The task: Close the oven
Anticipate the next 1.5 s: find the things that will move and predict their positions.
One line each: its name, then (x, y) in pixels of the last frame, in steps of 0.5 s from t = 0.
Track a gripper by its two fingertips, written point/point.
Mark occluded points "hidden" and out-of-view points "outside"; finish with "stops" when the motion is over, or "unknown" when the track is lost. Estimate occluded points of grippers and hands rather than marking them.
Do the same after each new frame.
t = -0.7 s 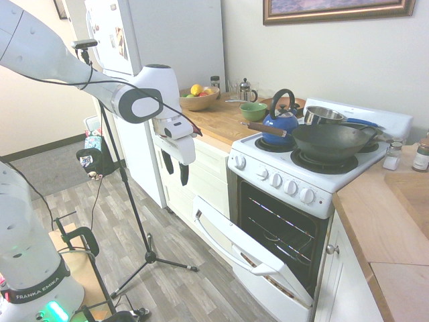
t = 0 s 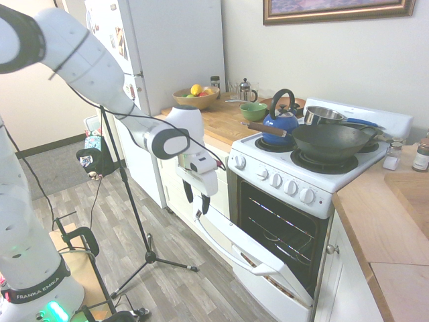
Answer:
white oven door: (251, 254) (251, 254) (254, 251) (262, 245)
gripper: (210, 217)/(197, 206) (217, 238)/(205, 227) (224, 241)/(211, 229) (232, 211)/(218, 202)

